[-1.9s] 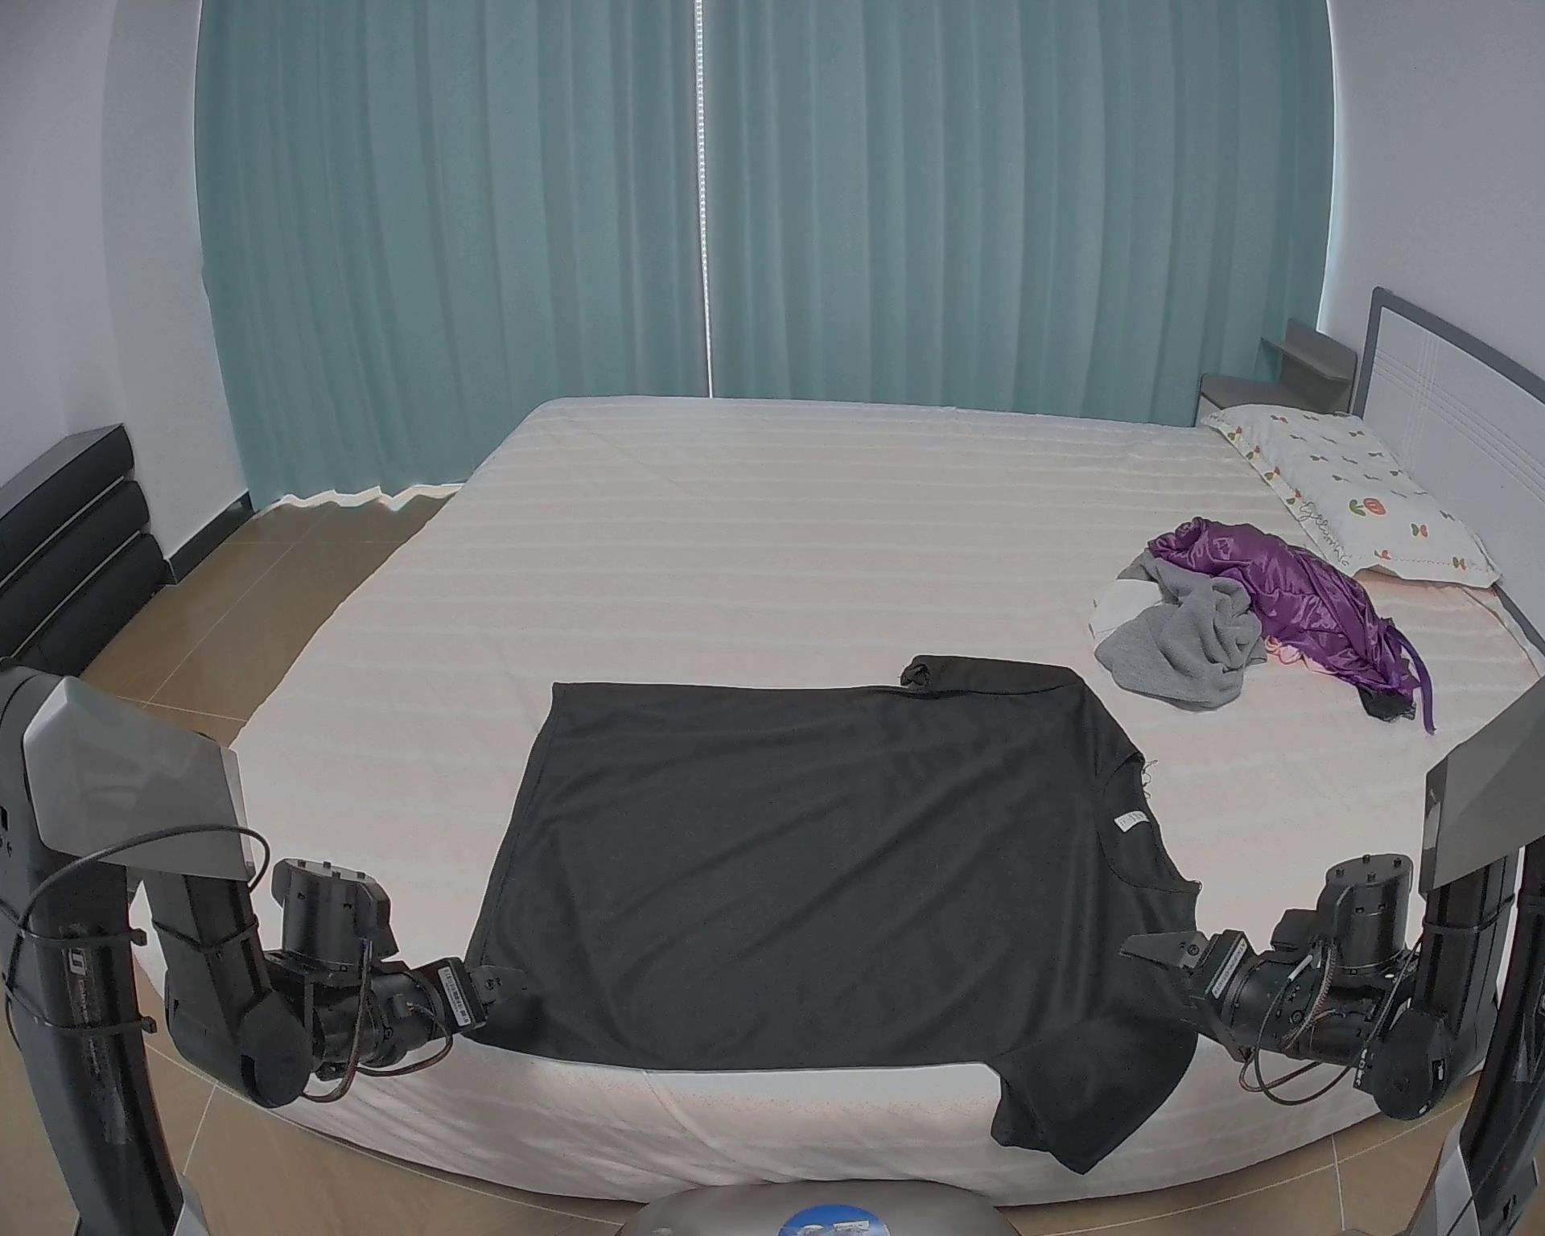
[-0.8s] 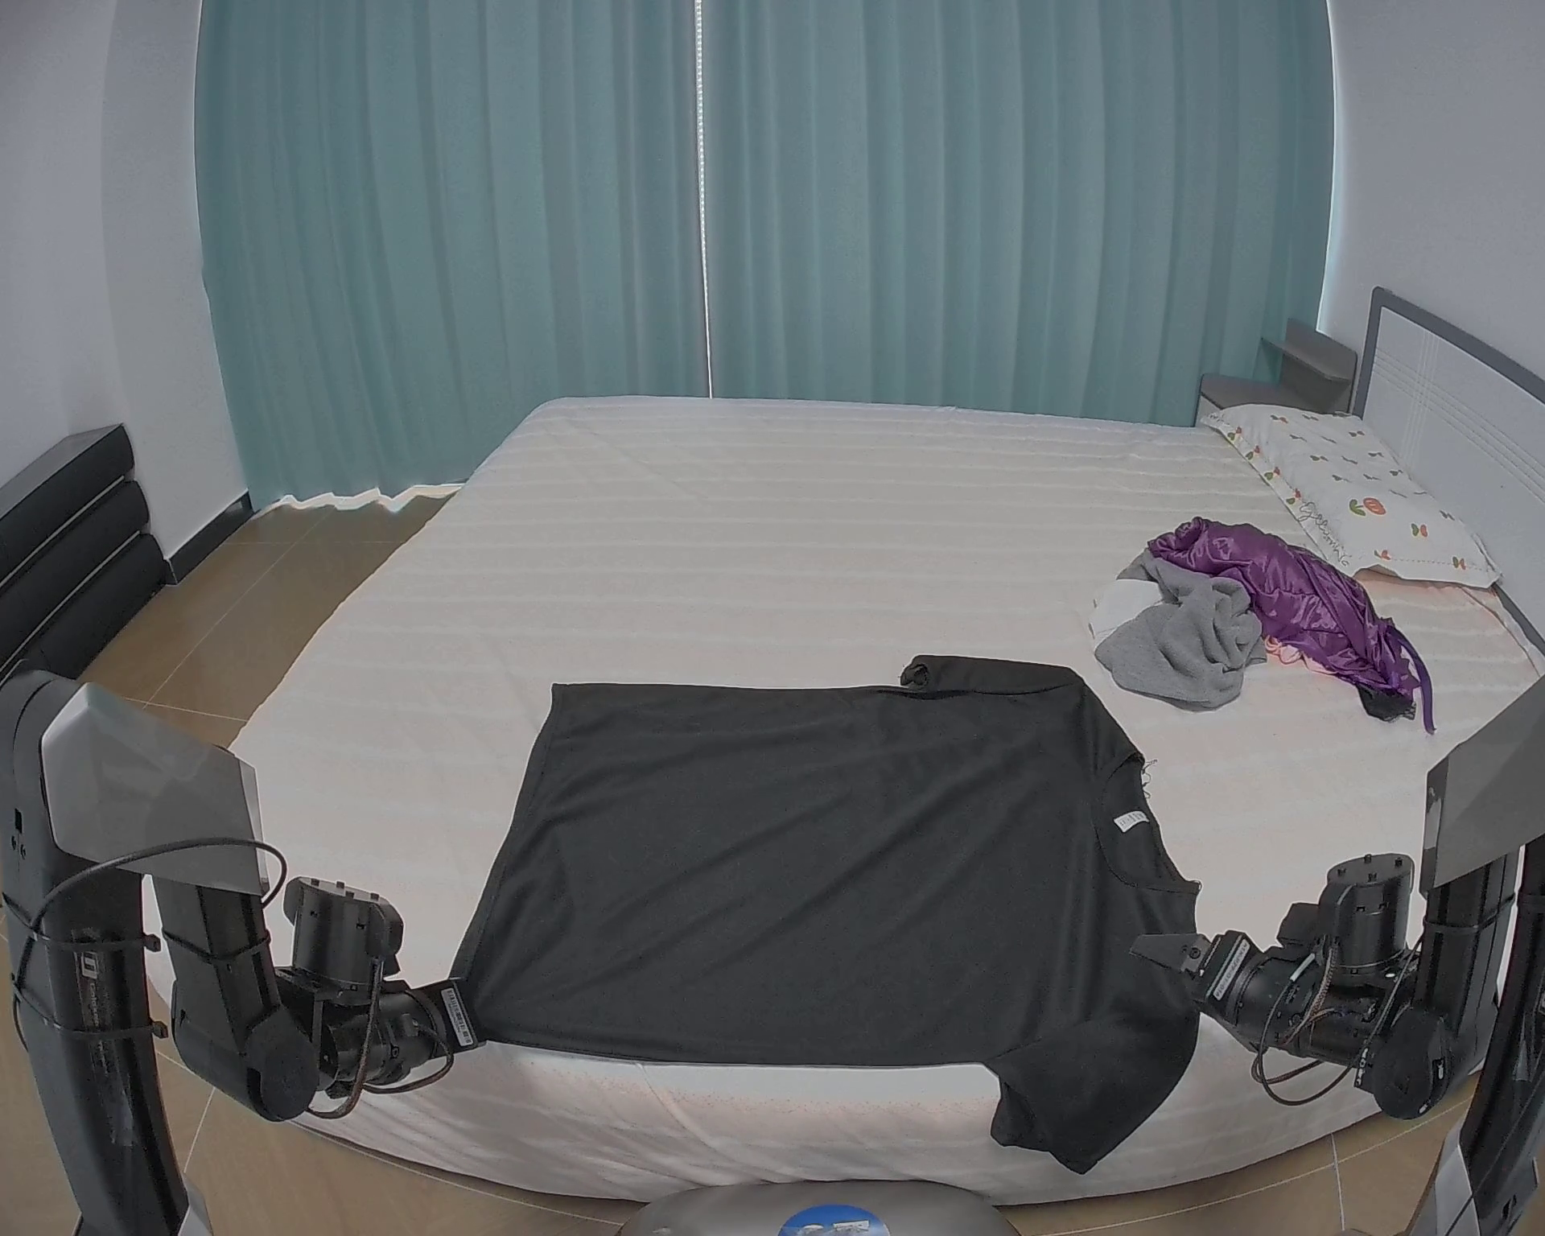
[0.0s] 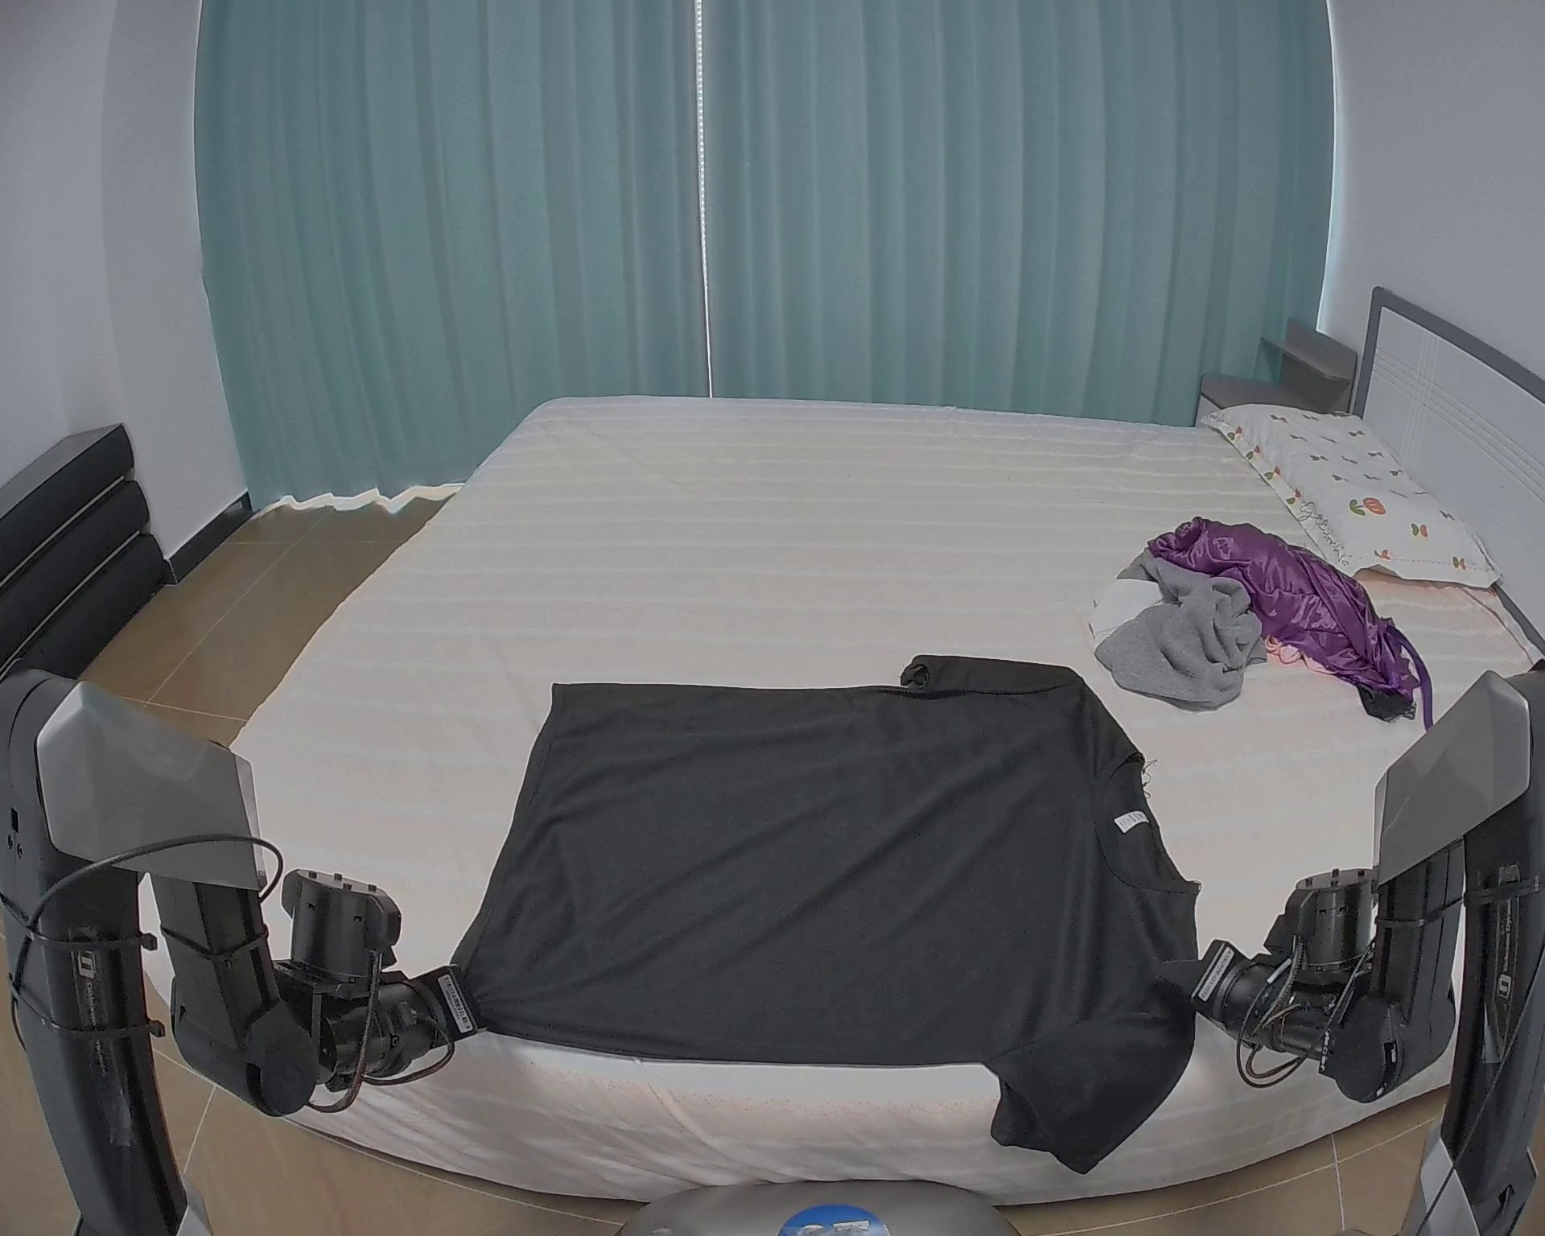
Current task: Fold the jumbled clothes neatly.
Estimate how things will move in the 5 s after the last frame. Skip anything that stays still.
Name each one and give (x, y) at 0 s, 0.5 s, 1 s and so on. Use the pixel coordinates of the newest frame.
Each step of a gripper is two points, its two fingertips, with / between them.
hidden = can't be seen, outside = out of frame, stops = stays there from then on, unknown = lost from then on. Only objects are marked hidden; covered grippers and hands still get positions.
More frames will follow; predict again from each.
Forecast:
black T-shirt: (852, 881) (847, 874) (847, 874) (847, 874) (847, 874) (848, 874) (849, 874) (852, 874) (855, 891) (857, 920) (858, 925)
robot's left gripper: (461, 1002)/(467, 1000) (460, 1002)/(466, 1000) (461, 1004)/(467, 1001) (461, 1002)/(467, 1000) (460, 1001)/(467, 999) (460, 1001)/(467, 999) (460, 1000)/(465, 997) (451, 995)/(458, 993) (441, 1032)/(447, 1031) (431, 1062)/(438, 1062) (424, 1096)/(432, 1097)
robot's right gripper: (1165, 970)/(1194, 992) (1179, 913)/(1182, 916) (1156, 874)/(1208, 918) (1150, 978)/(1210, 1006) (1123, 1008)/(1186, 1030) (1128, 1009)/(1161, 1020) (1174, 1020)/(1177, 1021) (1199, 1034)/(1202, 1036) (1230, 1058)/(1233, 1059) (1252, 1073)/(1256, 1074) (1271, 1094)/(1275, 1094)

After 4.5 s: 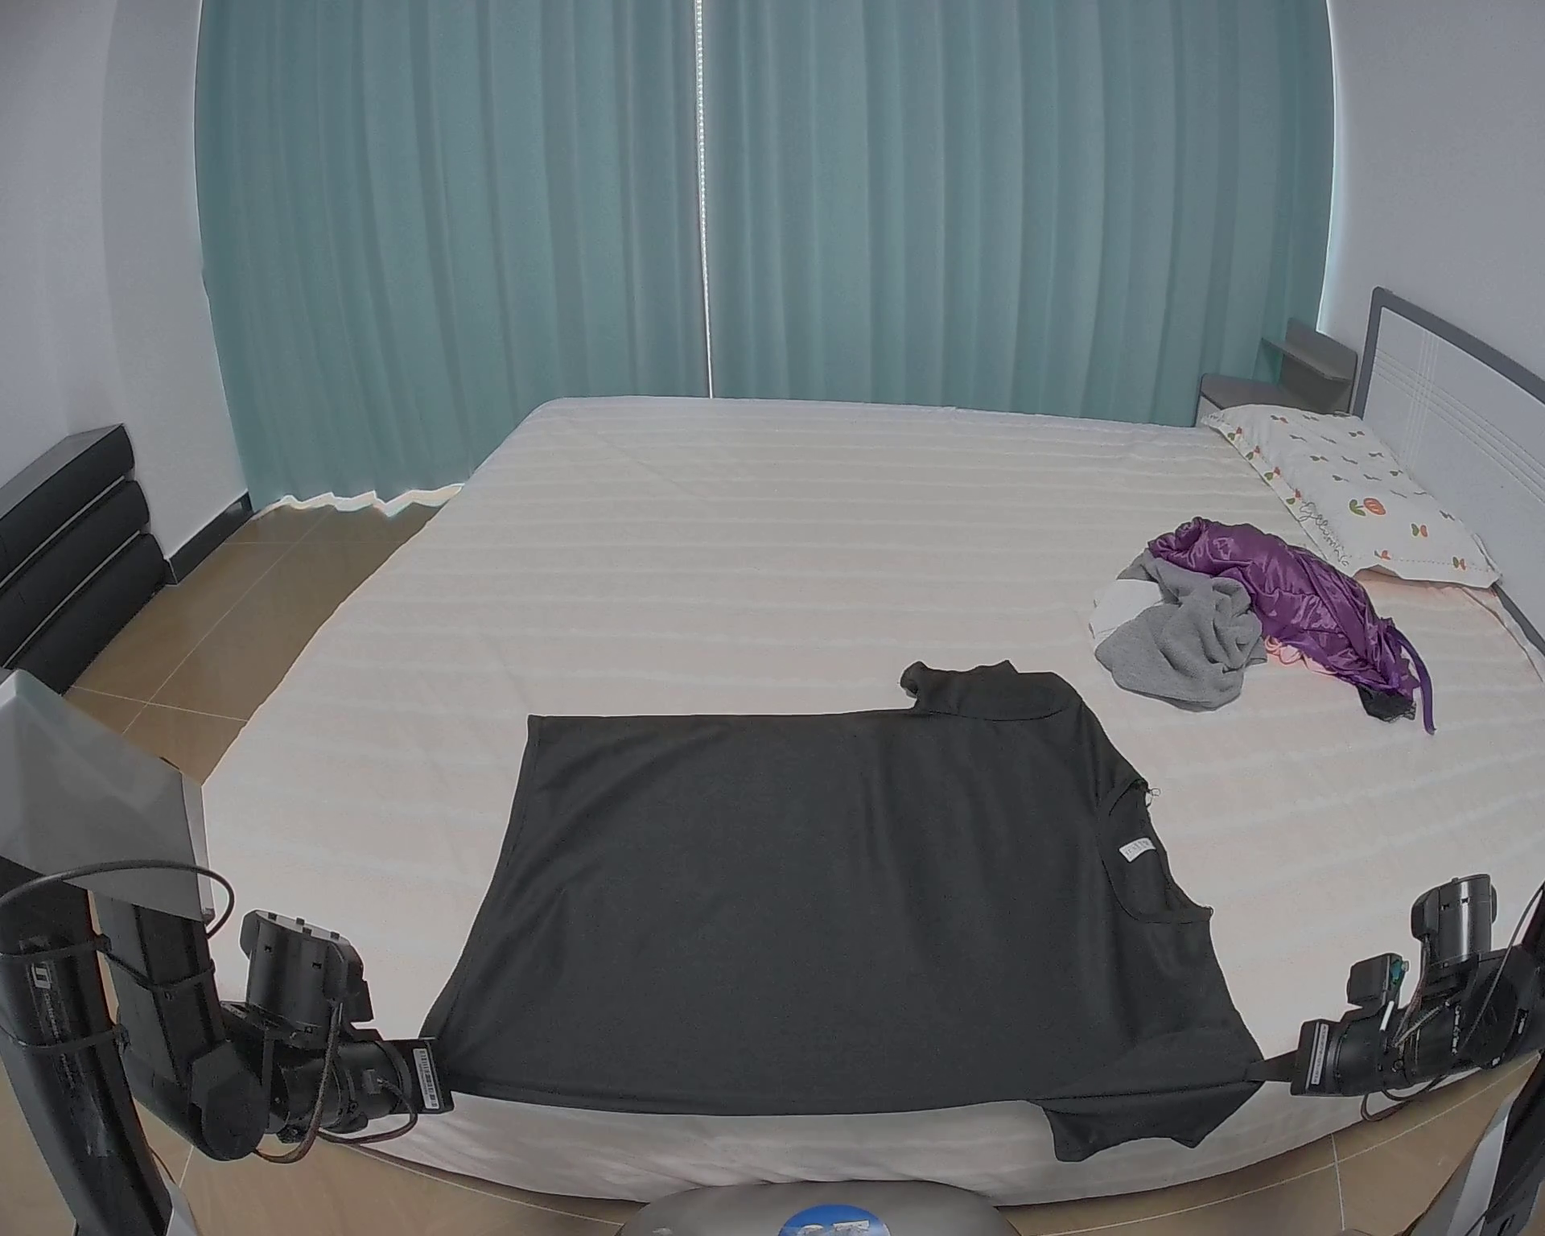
black T-shirt: (857, 920) (858, 925) (859, 930) (859, 900) (859, 888) (858, 883) (856, 882) stops
robot's left gripper: (431, 1062)/(438, 1062) (424, 1096)/(432, 1097) (421, 1101)/(428, 1102) (430, 972)/(437, 971) (425, 936)/(432, 935) (444, 916)/(451, 914) (460, 903)/(466, 901) (465, 906)/(472, 905) (483, 904)/(495, 900) (447, 907)/(534, 864) (438, 952)/(520, 890)
robot's right gripper: (1252, 1073)/(1256, 1074) (1271, 1094)/(1275, 1094) (1276, 1080)/(1280, 1080) (1274, 991)/(1278, 992) (1263, 957)/(1267, 958) (1243, 925)/(1247, 926) (1221, 897)/(1224, 897) (1206, 880)/(1210, 881) (1183, 876)/(1198, 881) (1153, 865)/(1217, 901) (1157, 863)/(1206, 927)

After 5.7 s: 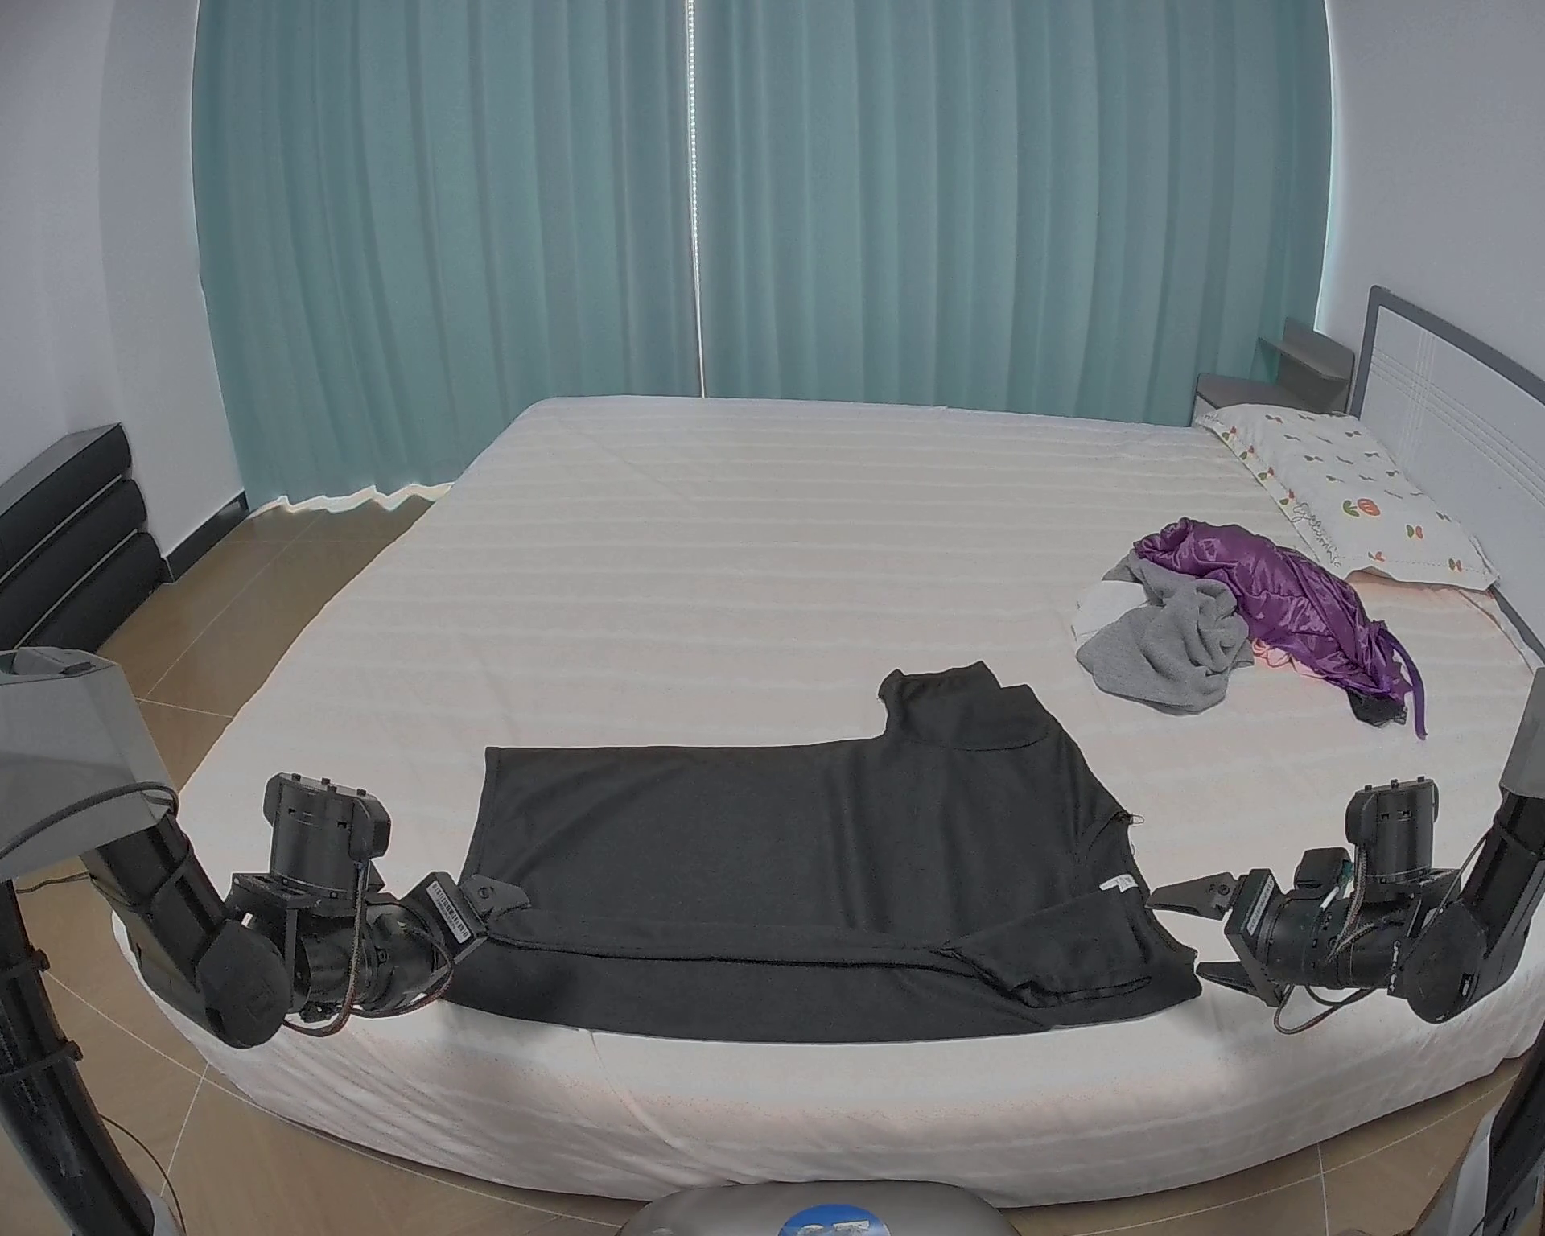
robot's left gripper: (441, 965)/(521, 898) (459, 925)/(537, 859) (462, 933)/(540, 870) (460, 931)/(548, 878) (474, 891)/(560, 840) (456, 840)/(520, 766) (455, 882)/(533, 826) (480, 878)/(487, 874) (463, 873)/(468, 870) (448, 857)/(453, 854) (449, 856)/(455, 853)
robot's right gripper: (1153, 901)/(1200, 968) (1147, 906)/(1196, 971) (1143, 913)/(1193, 978) (1143, 915)/(1193, 980) (1143, 914)/(1193, 979) (1141, 906)/(1190, 970) (1137, 920)/(1187, 981) (1136, 922)/(1186, 982) (1123, 885)/(1176, 940) (1083, 860)/(1142, 901) (1079, 885)/(1114, 900)

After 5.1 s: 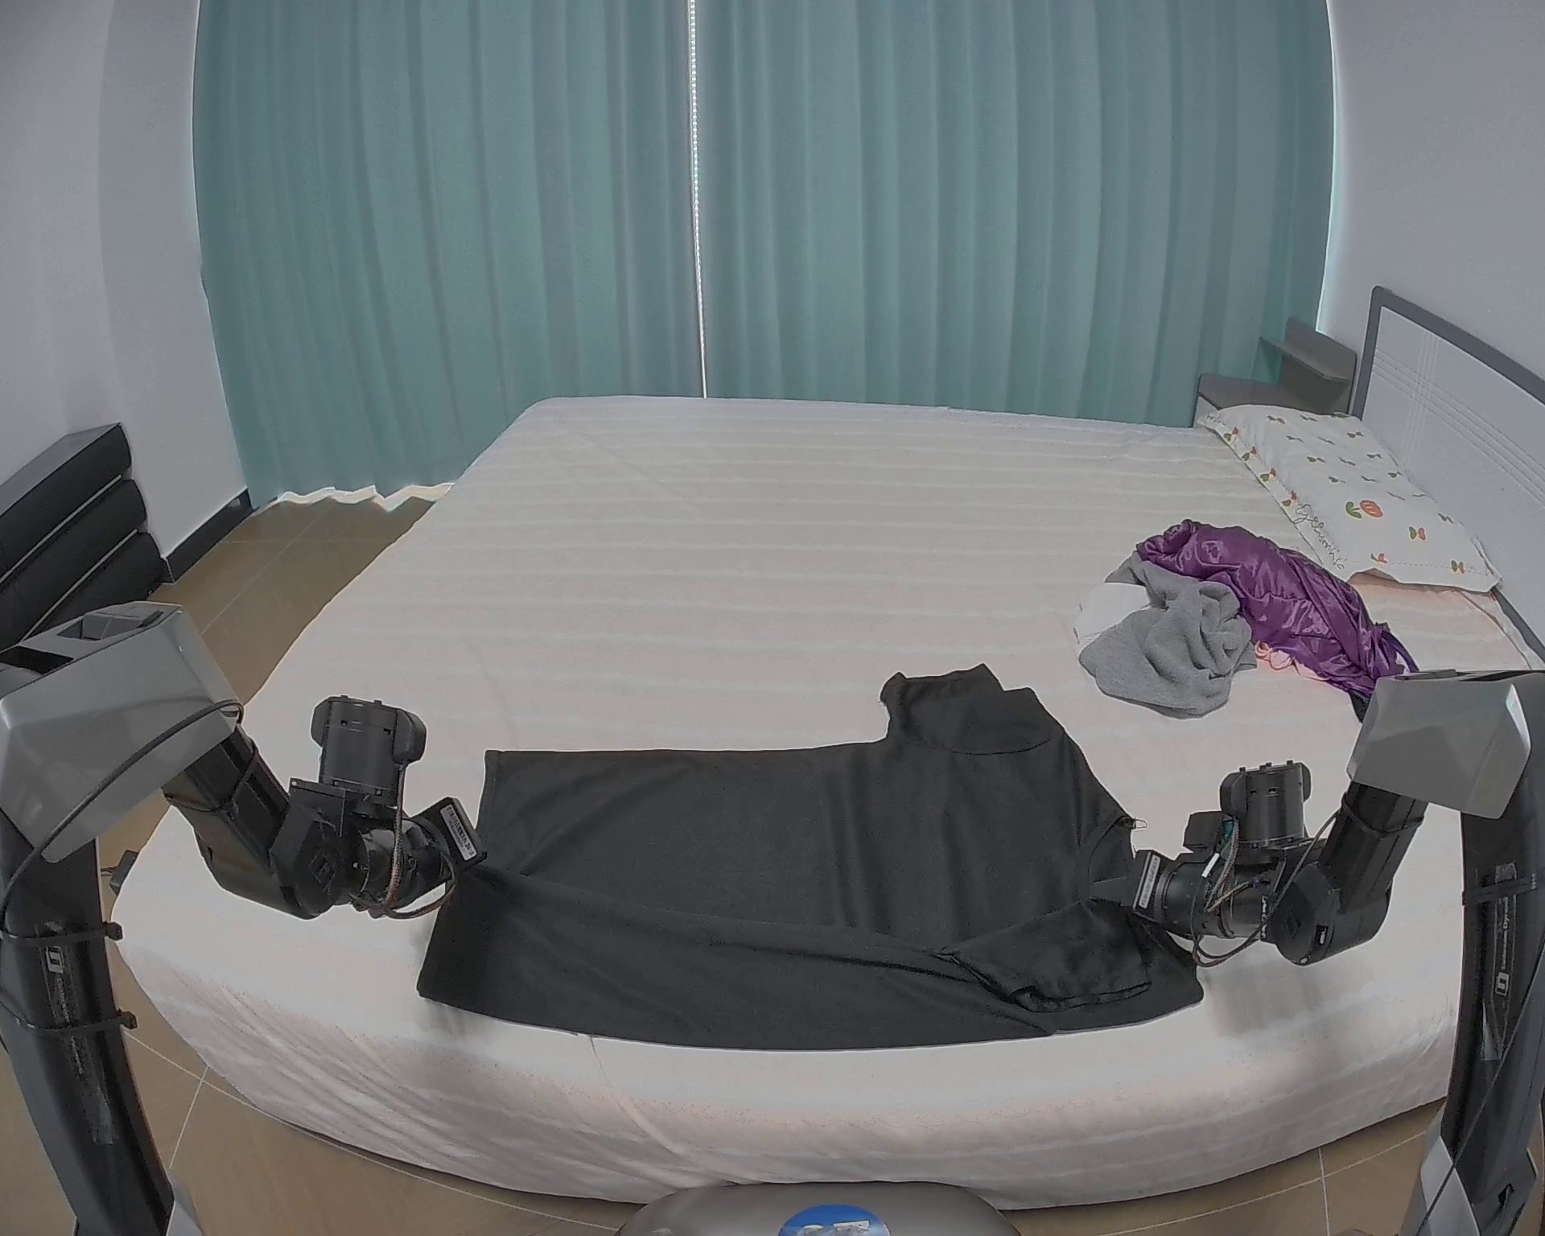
robot's left gripper: (449, 857)/(454, 854) (437, 855)/(442, 852) (418, 864)/(423, 861) (399, 898)/(404, 895) (393, 899)/(399, 896) (429, 863)/(434, 860) (449, 856)/(455, 853) (461, 867)/(466, 864) (446, 887)/(502, 855) (412, 888)/(486, 825) (400, 900)/(468, 828)
robot's right gripper: (1096, 891)/(1107, 896) (1133, 877)/(1137, 879) (1185, 872)/(1188, 874) (1224, 900)/(1227, 902) (1236, 918)/(1238, 921) (1197, 870)/(1200, 873) (1150, 856)/(1154, 858) (1140, 858)/(1143, 861) (1105, 848)/(1161, 887) (1097, 871)/(1155, 940) (1067, 906)/(1135, 972)

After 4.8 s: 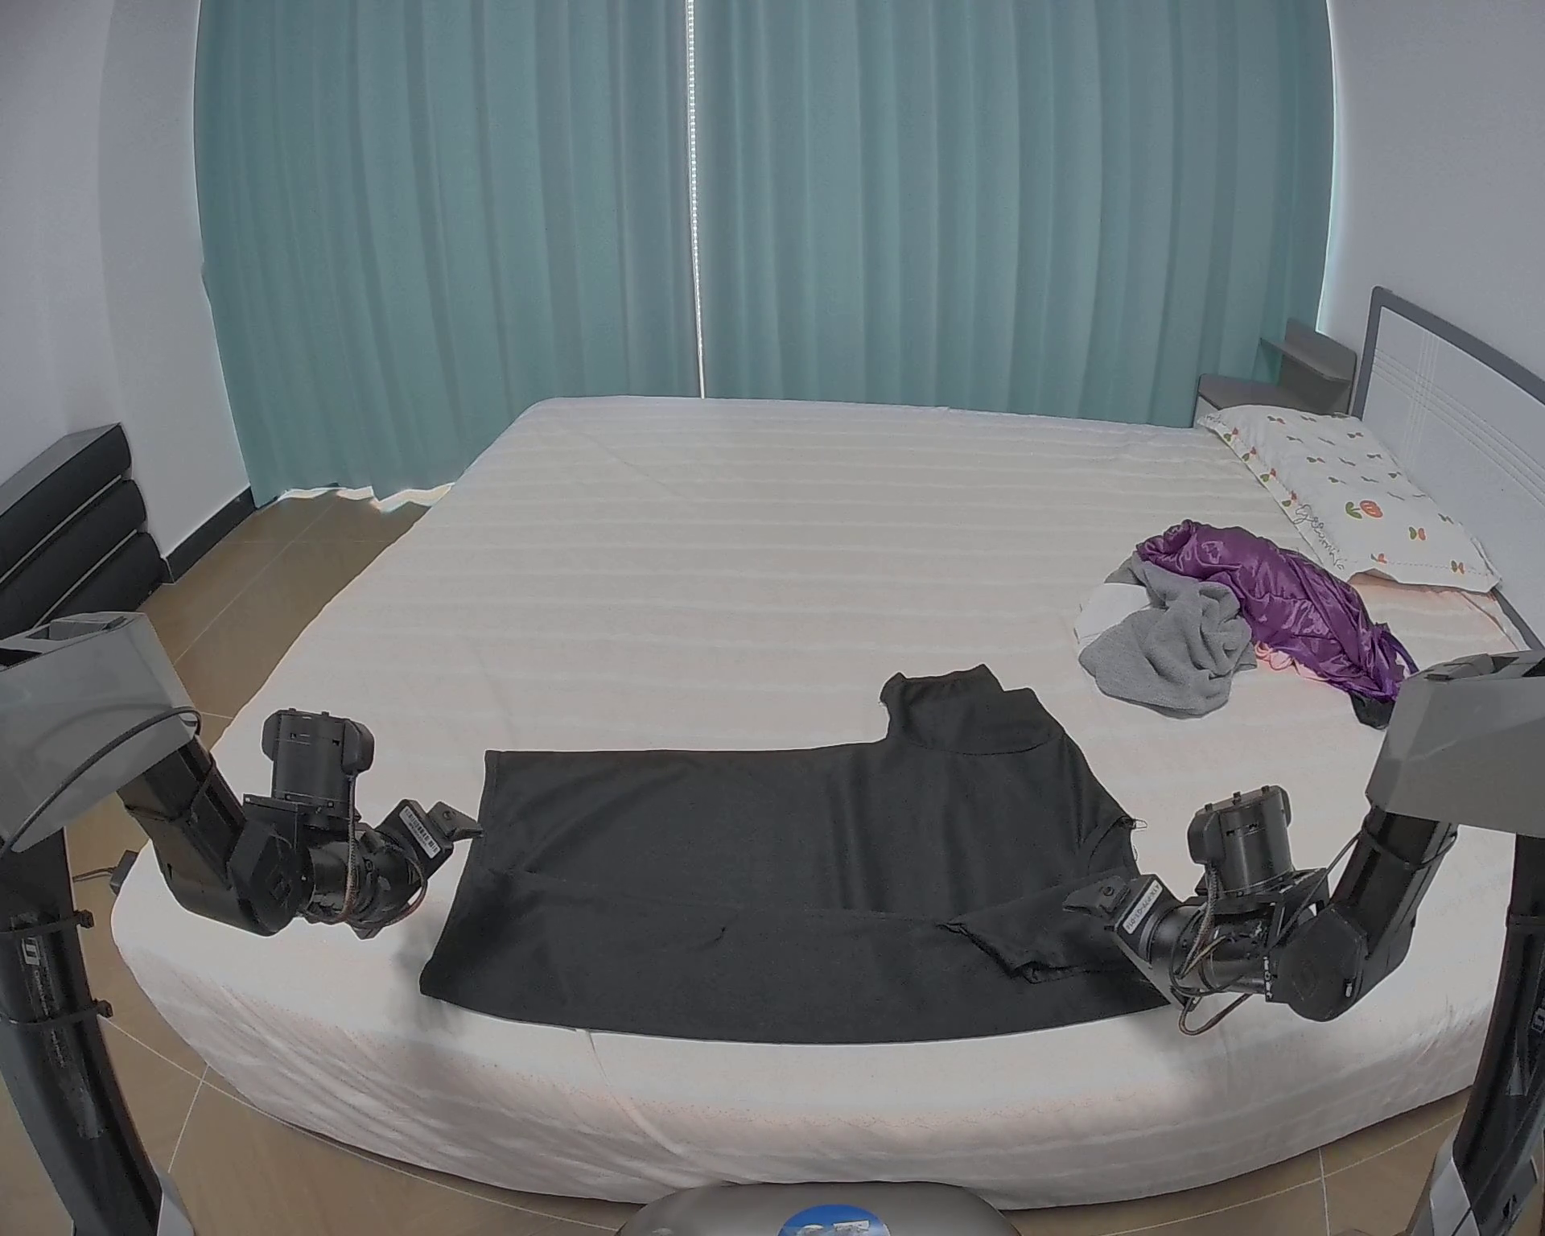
black T-shirt: (826, 886) (826, 886) (826, 886) (826, 886) (826, 895) (826, 906) stops
robot's left gripper: (404, 899)/(472, 828) (399, 898)/(466, 827) (398, 899)/(465, 828) (397, 900)/(465, 829) (397, 901)/(465, 830) (395, 877)/(460, 804) (415, 846)/(479, 774) (449, 767)/(514, 708) (462, 764)/(527, 720) (471, 787)/(535, 745) (484, 767)/(488, 764)
robot's right gripper: (1075, 904)/(1140, 973) (1066, 912)/(1118, 961) (1100, 931)/(1104, 935) (1114, 953)/(1118, 957) (1086, 934)/(1158, 999) (1089, 843)/(1147, 919) (1099, 864)/(1152, 943) (1110, 862)/(1155, 942) (1125, 877)/(1165, 957) stops

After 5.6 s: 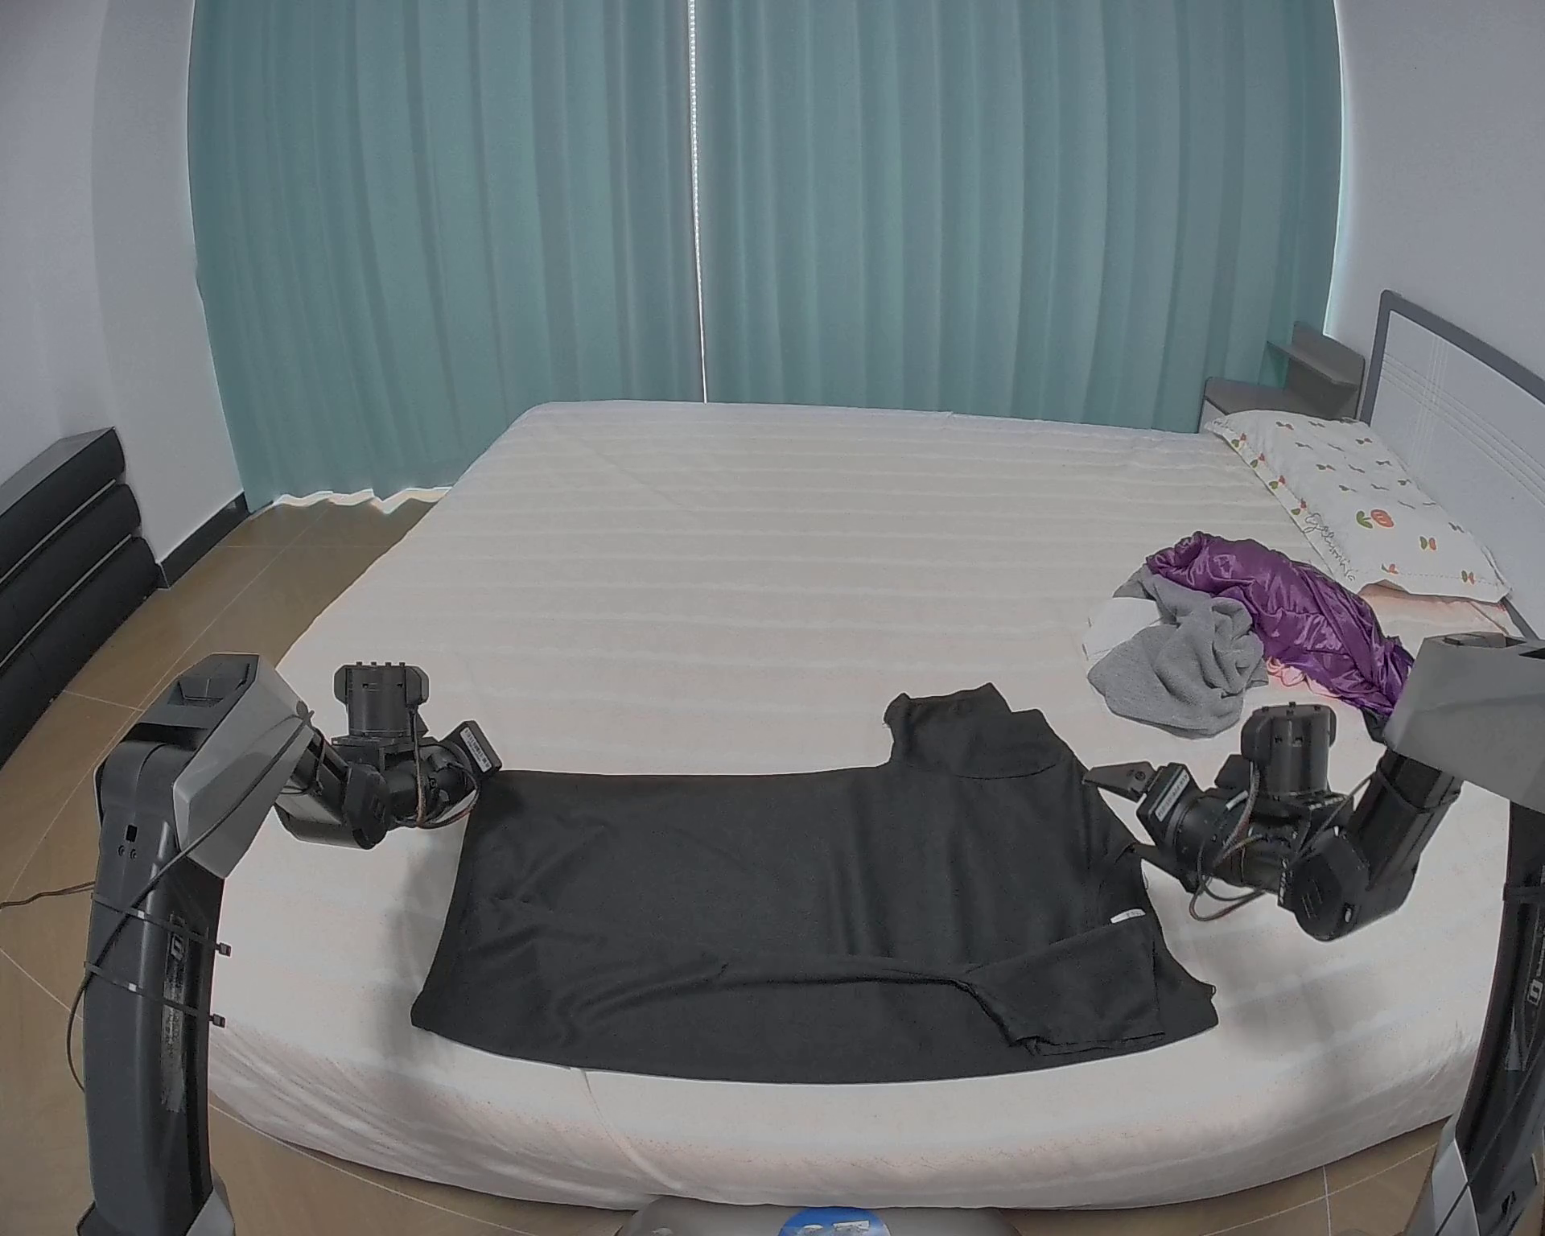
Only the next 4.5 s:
black T-shirt: (826, 917) (826, 917) (826, 917) (826, 917) (823, 913) (814, 898) (809, 898) (809, 917) (811, 941) (814, 954)
robot's left gripper: (486, 764)/(490, 760) (488, 769)/(492, 766) (488, 774)/(492, 771) (488, 774)/(492, 771) (486, 764)/(490, 761) (473, 734)/(477, 731) (465, 731)/(468, 728) (456, 751)/(460, 748) (442, 808)/(446, 805) (440, 873)/(445, 870)
robot's right gripper: (1092, 781)/(1141, 851) (1043, 711)/(1108, 760) (1024, 715)/(1089, 755) (1055, 737)/(1059, 739) (1069, 734)/(1073, 736) (1106, 708)/(1109, 711) (1117, 710)/(1121, 713) (1133, 759)/(1137, 762) (1144, 815)/(1148, 819) (1151, 891)/(1154, 894)

